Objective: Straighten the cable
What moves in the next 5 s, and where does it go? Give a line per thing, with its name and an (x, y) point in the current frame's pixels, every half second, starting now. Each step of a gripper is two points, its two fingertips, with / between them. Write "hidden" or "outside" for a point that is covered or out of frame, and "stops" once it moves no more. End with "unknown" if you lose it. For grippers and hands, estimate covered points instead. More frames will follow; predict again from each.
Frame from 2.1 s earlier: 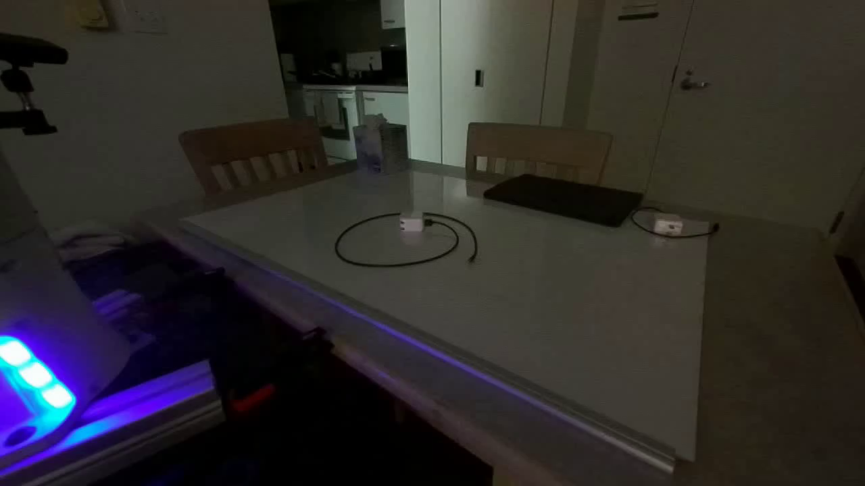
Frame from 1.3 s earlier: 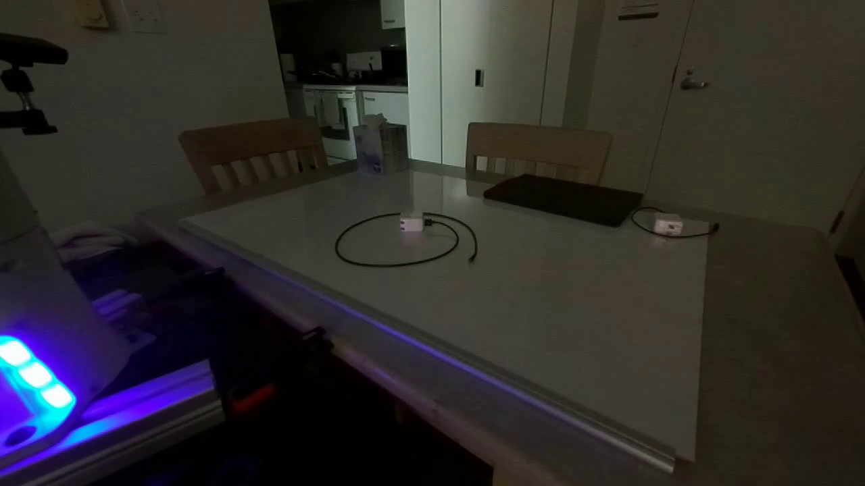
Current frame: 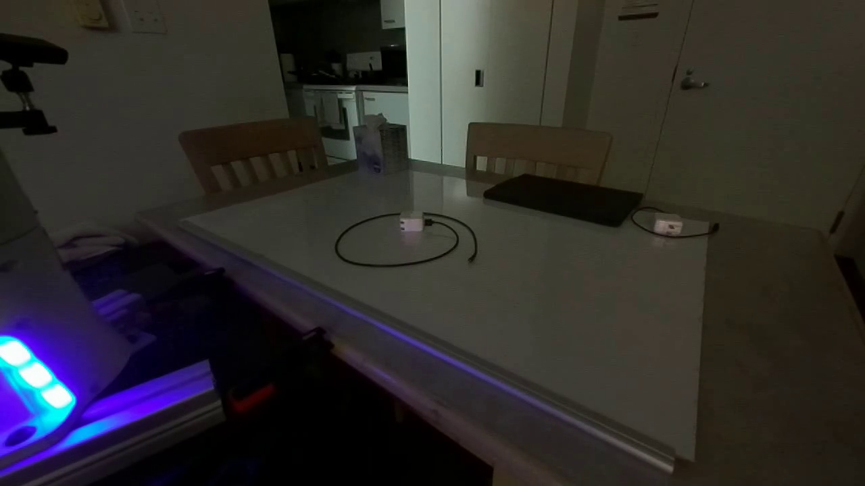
gripper: outside outside (337, 32)/(317, 34) (368, 73)/(357, 58) (380, 119)/(372, 99) (387, 143)/(380, 120) (389, 143)/(382, 119) (398, 166)/(400, 151) (390, 186)/(395, 173) (403, 196)/(405, 182) (416, 207)/(418, 193)

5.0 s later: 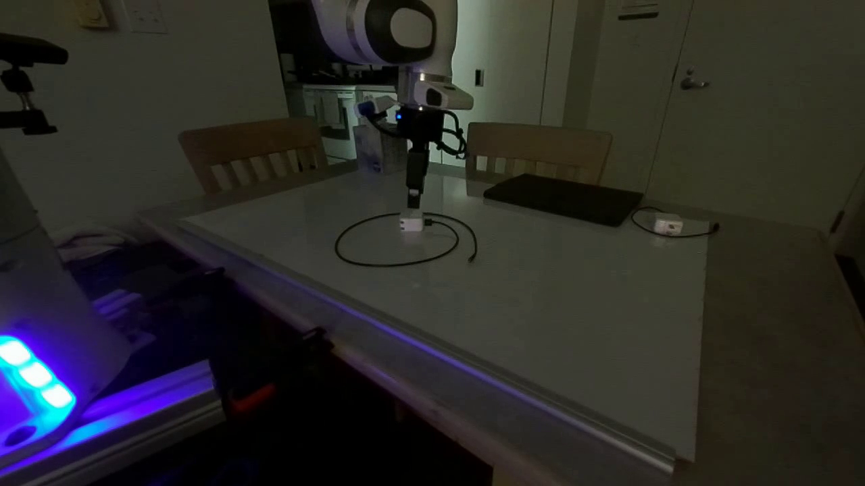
white charger block: (411, 221) (411, 221) (411, 221) (411, 221) (419, 219) (441, 202) (463, 199) (483, 206) (492, 210) (493, 212) (497, 215)
black cable: (408, 239) (408, 239) (408, 239) (408, 240) (410, 239) (420, 236) (427, 235) (434, 239) (435, 241) (432, 243) (426, 247)
gripper: (416, 207)/(418, 193) (411, 220)/(415, 206) (403, 236)/(409, 222) (405, 231)/(409, 222) (408, 230)/(411, 221) (442, 211)/(447, 200) (451, 207)/(459, 197) (483, 218)/(497, 208) (483, 220)/(502, 212) (484, 221)/(504, 213) (482, 222)/(506, 217)

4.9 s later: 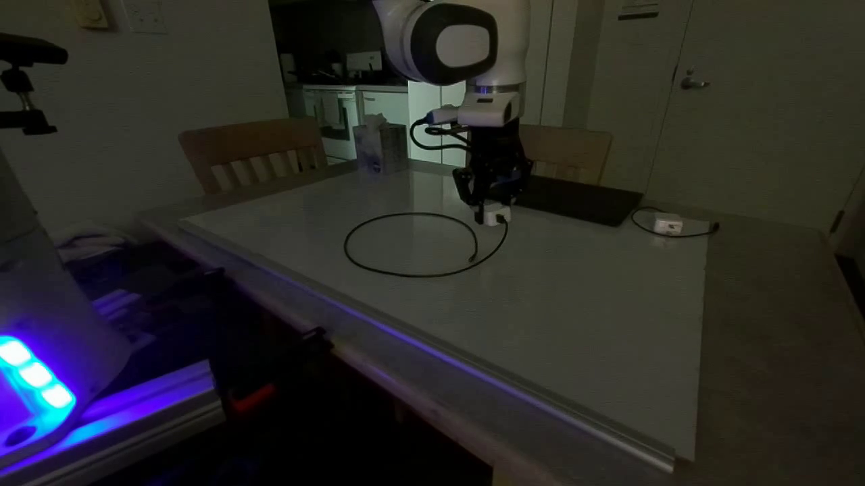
white charger block: (495, 213) (504, 221) (522, 236) (543, 252) (563, 267) (576, 275) (579, 278) (580, 277) (579, 274) (578, 269) (575, 268)
gripper: (481, 222)/(504, 216) (491, 230)/(519, 228) (495, 233)/(523, 232) (521, 249)/(549, 254) (557, 267)/(583, 279) (577, 276)/(595, 294) (563, 265)/(590, 296) (523, 263)/(564, 287) (502, 251)/(553, 264) (497, 249)/(551, 262) (482, 260)/(536, 270)

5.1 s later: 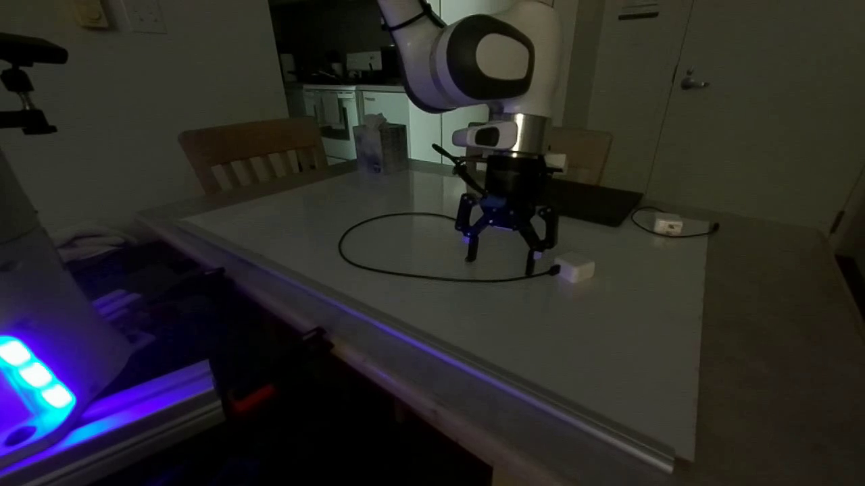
gripper: (474, 261)/(528, 272) (473, 258)/(527, 266) (464, 249)/(522, 258) (445, 245)/(500, 253) (446, 242)/(499, 248) (441, 252)/(489, 260) (463, 258)/(485, 261) (472, 257)/(475, 258) (463, 250)/(466, 250) (464, 250)/(467, 251) (454, 236)/(457, 235)

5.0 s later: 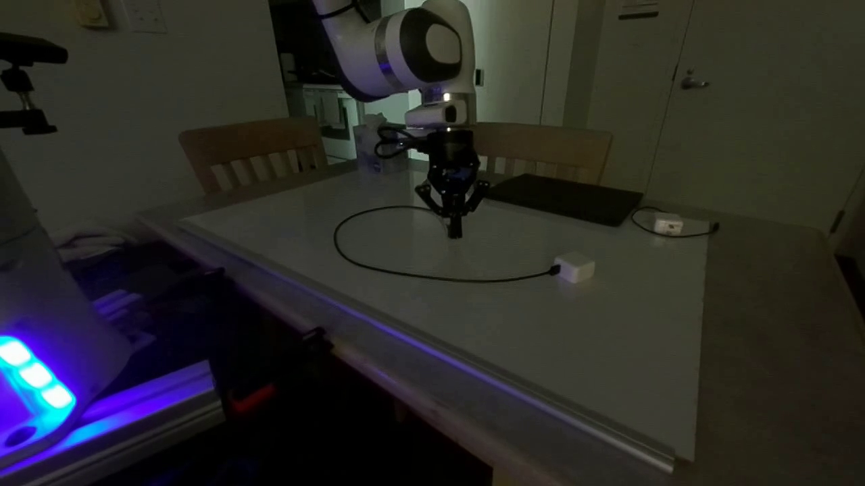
black cable: (430, 248) (420, 248) (415, 247) (408, 246) (404, 246) (384, 250) stops
gripper: (454, 236)/(457, 235) (435, 228)/(437, 227) (430, 208)/(432, 207) (418, 199)/(419, 198) (412, 198)/(413, 198) (365, 203)/(365, 202) (355, 202)/(355, 201) (337, 196)/(336, 196) (328, 188)/(327, 187) (329, 189)/(328, 188) (331, 177)/(329, 176)

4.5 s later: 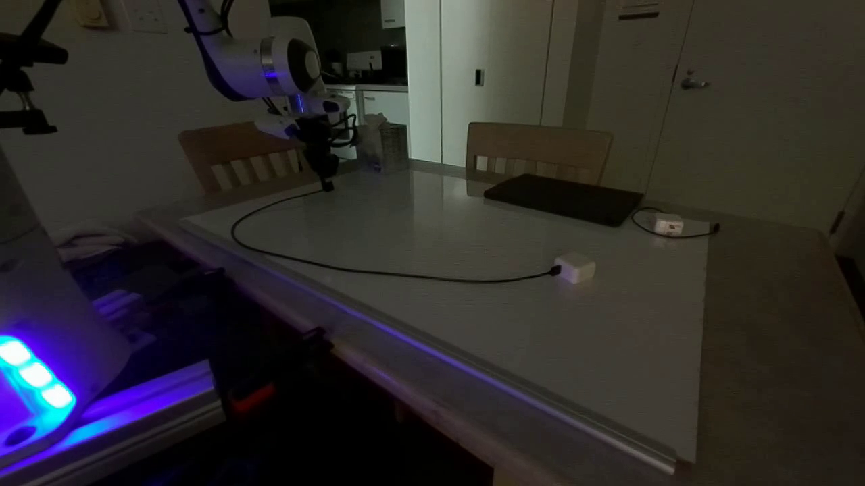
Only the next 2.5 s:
gripper: (329, 189)/(328, 188) (331, 178)/(330, 178) (318, 166)/(316, 166) (313, 168)/(311, 168) (294, 170)/(292, 170) (289, 171)/(286, 171)

